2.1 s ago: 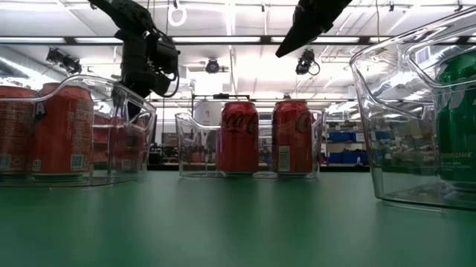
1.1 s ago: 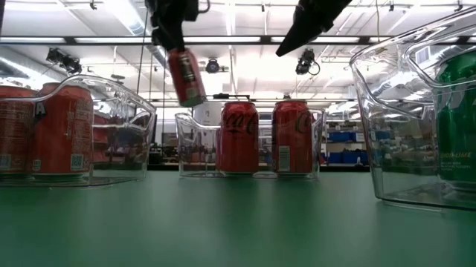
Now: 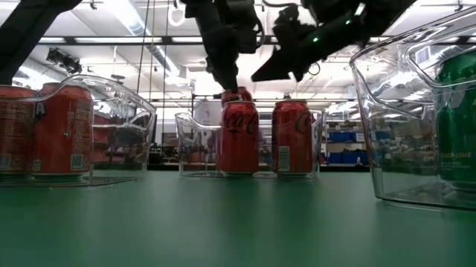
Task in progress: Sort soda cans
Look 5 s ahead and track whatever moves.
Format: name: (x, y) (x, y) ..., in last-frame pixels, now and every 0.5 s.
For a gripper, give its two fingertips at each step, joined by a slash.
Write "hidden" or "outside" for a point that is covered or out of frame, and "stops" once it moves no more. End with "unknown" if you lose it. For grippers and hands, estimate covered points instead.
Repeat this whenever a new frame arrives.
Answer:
red Coca-Cola can: (237, 117) (236, 132) (234, 138) (233, 141) stops
robot's left gripper: (235, 98)/(235, 92) (235, 112)/(234, 106) (236, 112)/(235, 106) (238, 120)/(236, 114) (237, 119)/(235, 113) (235, 120)/(231, 111) (234, 114)/(231, 108) (233, 102)/(232, 94) (217, 89)/(217, 82) (186, 83)/(184, 76) (172, 69)/(169, 61)
robot's right gripper: (253, 79)/(253, 79) (242, 92)/(242, 92) (241, 108)/(241, 108) (243, 114)/(243, 114) (242, 113)/(242, 113) (242, 113)/(242, 113) (242, 111)/(242, 111) (242, 106)/(242, 106) (238, 96)/(238, 96) (239, 82)/(243, 85) (221, 101)/(236, 110)

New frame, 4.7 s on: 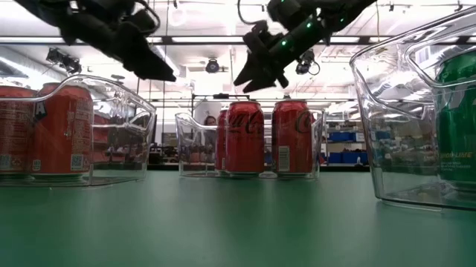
strawberry Fanta can: hidden hidden hidden (228, 137) (189, 91) (139, 34) (113, 37) (127, 70) (180, 73) (141, 96) (137, 123)
strawberry Fanta can: (63, 131) (63, 131) (63, 131) (63, 131) (63, 131) (63, 131) (63, 131) (80, 131) (133, 131) (140, 131) (140, 131)
strawberry Fanta can: (6, 132) (6, 132) (6, 132) (6, 132) (6, 132) (6, 132) (6, 132) (23, 132) (78, 130) (85, 130) (85, 130)
strawberry Fanta can: hidden hidden hidden hidden hidden hidden hidden hidden (23, 121) (33, 120) (33, 120)
clear plastic bin: (46, 132) (46, 132) (46, 132) (46, 132) (46, 132) (46, 132) (46, 132) (59, 132) (99, 132) (110, 131) (110, 131)
robot's left gripper: (177, 79)/(173, 72) (170, 71)/(167, 63) (169, 72)/(166, 65) (167, 77)/(164, 67) (168, 68)/(164, 59) (155, 70)/(156, 65) stops
robot's right gripper: (235, 84)/(243, 90) (214, 112)/(232, 120) (215, 130)/(235, 134) (218, 123)/(231, 126) (210, 39)/(222, 50) outside outside/(122, 10) (115, 19)/(133, 50) (171, 13)/(182, 48) (131, 47)/(151, 76) (128, 75)/(149, 98)

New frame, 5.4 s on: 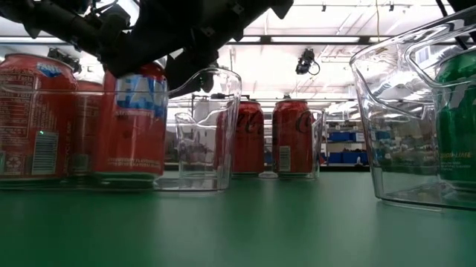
red Coca-Cola can: (245, 139) (245, 139) (245, 139) (245, 139) (245, 139) (247, 140) (249, 143) (252, 145) (256, 145) stops
strawberry Fanta can: (132, 124) (131, 123) (129, 122) (128, 121) (88, 122) (77, 123) (73, 123) stops
strawberry Fanta can: (85, 130) (84, 130) (84, 130) (83, 130) (42, 130) (30, 131) (26, 131) (22, 131) (22, 131) (22, 131) (28, 132)
strawberry Fanta can: (33, 120) (33, 120) (33, 120) (33, 120) (5, 121) (0, 122) stops
clear plastic bin: (110, 131) (110, 131) (110, 131) (110, 131) (75, 133) (65, 133) stops
robot's left gripper: (154, 73)/(156, 67) (153, 74)/(156, 68) (153, 74)/(155, 69) (159, 48)/(156, 44) (147, 28)/(147, 28) (123, 9)/(123, 9) (123, 6)/(123, 6) (121, 13)/(121, 13) (124, 30)/(124, 30) outside (16, 110)/(16, 110)
robot's right gripper: (116, 68)/(141, 97) (99, 25)/(128, 68) (188, 21)/(189, 35) (260, 101)/(260, 101) (201, 128)/(201, 128) (211, 132)/(211, 132) (246, 159)/(246, 159) (251, 166)/(251, 166) (253, 148)/(253, 148) (246, 103)/(246, 103) (246, 101)/(246, 101)

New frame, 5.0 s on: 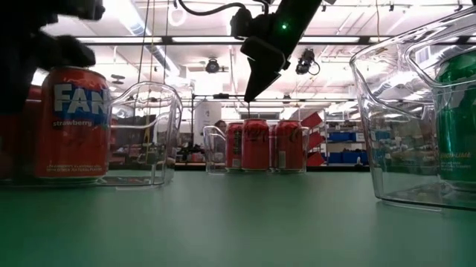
strawberry Fanta can: (73, 125) (97, 131) (106, 134) (106, 136) (107, 138) (110, 140) (117, 142) (123, 144) (133, 145) (142, 145) (142, 145)
strawberry Fanta can: hidden (109, 137) (116, 139) (115, 140) (115, 142) (118, 144) (126, 145) (135, 146) (142, 146) (150, 147) (150, 147)
strawberry Fanta can: (28, 132) (59, 137) (68, 139) (72, 140) (76, 142) (82, 144) (92, 145) (103, 146) (112, 146) (120, 147) (120, 147)
strawberry Fanta can: (0, 125) (13, 131) (40, 134) (47, 136) (53, 138) (62, 140) (73, 142) (85, 144) (97, 145) (109, 145) (109, 145)
clear plastic bin: (62, 134) (83, 138) (94, 140) (95, 142) (97, 143) (102, 144) (113, 146) (124, 147) (133, 148) (143, 148) (143, 148)
robot's left gripper: (16, 110)/(16, 110) (49, 133)/(49, 133) (83, 134)/(83, 134) (133, 134)/(133, 134) (122, 158)/(122, 158) (91, 159)/(91, 159) (29, 163)/(29, 163) (69, 152)/(69, 152) (94, 154)/(94, 154) (95, 152)/(95, 152) (109, 152)/(109, 152)
robot's right gripper: (246, 101)/(246, 101) (247, 102)/(247, 102) (241, 107)/(241, 107) (247, 111)/(247, 111) (249, 112)/(249, 112) (249, 112)/(249, 112) (247, 110)/(247, 110) (245, 108)/(245, 108) (259, 115)/(259, 115) (309, 110)/(309, 110) (304, 140)/(304, 140)

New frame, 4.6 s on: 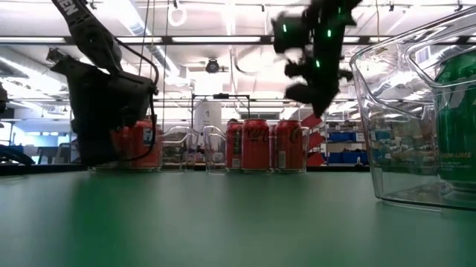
red Coca-Cola can: (239, 147) (231, 147) stops
red Coca-Cola can: (256, 145) (246, 145) stops
red Coca-Cola can: (289, 146) (279, 146) stops
green Sprite can: (472, 122) (472, 122) (472, 122) (472, 122) (469, 122) (456, 123) (397, 126) (370, 132) (379, 133) stops
green Sprite can: hidden hidden hidden hidden hidden hidden (470, 125) (453, 129) (449, 130) stops
green Sprite can: hidden hidden hidden hidden hidden hidden (416, 133) (394, 136) hidden hidden hidden
clear plastic bin: (256, 150) (247, 150) stops
clear plastic bin: (450, 119) (450, 119) (450, 119) (450, 119) (445, 120) (431, 123) (403, 135) (394, 142) stops
robot's left gripper: (96, 152)/(96, 152) (113, 150)/(113, 150) (116, 151)/(116, 151) (133, 163)/(133, 163) (134, 163)/(134, 163) (134, 163)/(134, 163) (134, 163)/(134, 163) (133, 164)/(133, 164) (132, 164)/(132, 164) (128, 166)/(128, 166) (123, 167)/(123, 167)
robot's right gripper: (317, 119)/(317, 119) (300, 139)/(300, 139) (300, 107)/(300, 107) (347, 47)/(345, 49) (407, 95)/(381, 108) (370, 120)/(369, 120) (350, 131)/(348, 130) (357, 132)/(355, 131) (340, 122)/(339, 119) (324, 77)/(323, 86) (361, 99)/(361, 99)

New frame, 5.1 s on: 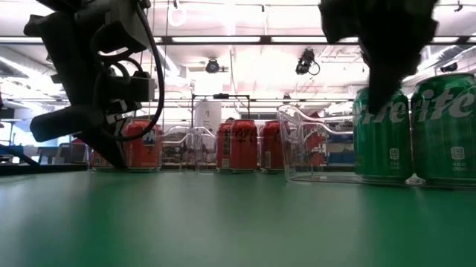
green Sprite can: (382, 133) (386, 137) (392, 140) (393, 140) (380, 143) (367, 145) (366, 145) (366, 145) (358, 146) (351, 148) (350, 148)
green Sprite can: (449, 130) (445, 134) (445, 138) (445, 138) (426, 142) (405, 145) (404, 145) (404, 145) (391, 146) (383, 148) (382, 148)
green Sprite can: hidden hidden hidden hidden (375, 146) (357, 147) (356, 147) (356, 147) (349, 148) (346, 149) (344, 149)
clear plastic bin: (393, 143) (396, 145) (402, 147) (402, 147) (384, 148) (371, 148) (369, 148) (369, 148) (358, 149) (352, 151) (350, 151)
robot's left gripper: (122, 168)/(122, 168) (122, 168)/(122, 168) (122, 168)/(122, 168) (122, 168)/(122, 168) (122, 168)/(122, 168) (122, 168)/(122, 168) (120, 170)/(120, 170) (116, 172)/(116, 172) (147, 171)/(147, 171) (174, 150)/(174, 150) (151, 121)/(151, 121)
robot's right gripper: (368, 109)/(368, 109) (390, 134)/(390, 134) (410, 115)/(410, 115) outside (470, 125)/(470, 125) (444, 129)/(444, 129) (390, 118)/(390, 118) (401, 148)/(401, 148) (388, 151)/(388, 151) (373, 150)/(373, 150) (361, 143)/(361, 143)

